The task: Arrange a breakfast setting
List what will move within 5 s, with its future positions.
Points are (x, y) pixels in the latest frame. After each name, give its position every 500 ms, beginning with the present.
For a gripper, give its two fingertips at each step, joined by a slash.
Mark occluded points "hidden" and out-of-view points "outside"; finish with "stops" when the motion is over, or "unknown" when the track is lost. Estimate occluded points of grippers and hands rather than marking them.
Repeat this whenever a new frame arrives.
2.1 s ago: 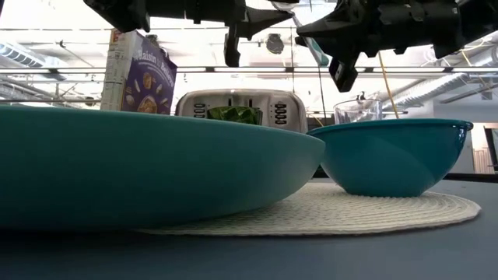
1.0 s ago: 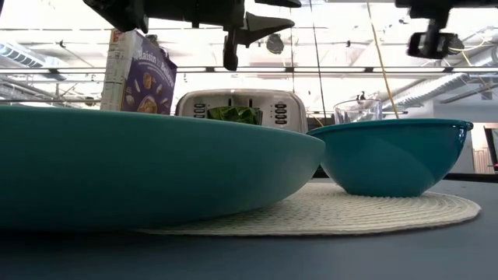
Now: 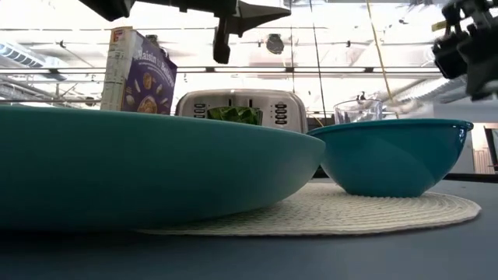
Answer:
teal-handled utensil: (450, 96) (447, 127) (450, 148) (451, 168) (451, 176) (451, 177) (454, 184) stops
robot's left gripper: (288, 11)/outside (285, 7)/outside (285, 4)/outside (284, 6)/outside (283, 7)/outside (283, 6)/outside (283, 6)/outside (283, 6)/outside (283, 2)/outside outside outside
robot's right gripper: (470, 94)/(471, 96) (476, 124)/(478, 125) (440, 153)/(442, 155) (444, 179)/(446, 181) (445, 185)/(449, 189) (446, 186)/(450, 189) (443, 184)/(454, 193) (463, 184)/(483, 200) (463, 166)/(480, 183) (435, 117)/(444, 136) (412, 54)/(412, 74)

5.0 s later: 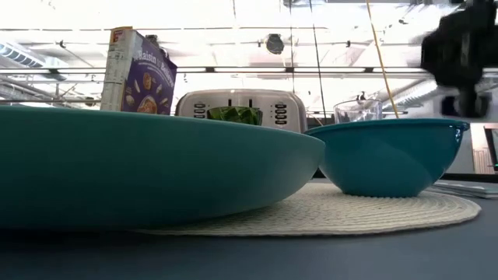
robot's left gripper: outside outside (136, 2)/outside (137, 47)/(135, 40) (136, 55)/(134, 49) (127, 55)/(125, 49) (127, 51)/(124, 45) stops
robot's right gripper: (412, 54)/(412, 74) outside outside outside/(393, 8) outside/(393, 9) outside (395, 18)/(389, 27) (392, 47)/(387, 53) (399, 63)/(394, 67) (392, 69)/(386, 73) (388, 81)/(382, 83)

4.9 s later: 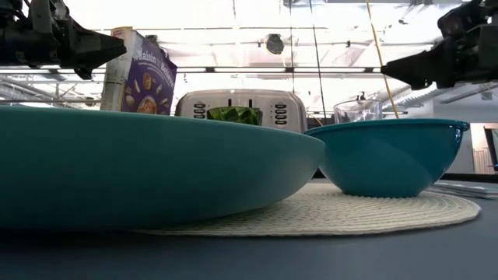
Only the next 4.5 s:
robot's left gripper: (127, 51)/(125, 45) (128, 52)/(126, 47) (129, 64)/(127, 59) (128, 73)/(127, 69) stops
robot's right gripper: (387, 81)/(382, 83) (395, 84)/(387, 86) (394, 84)/(387, 86) (391, 54)/(384, 59) (391, 55)/(384, 60) (392, 72)/(385, 75) stops

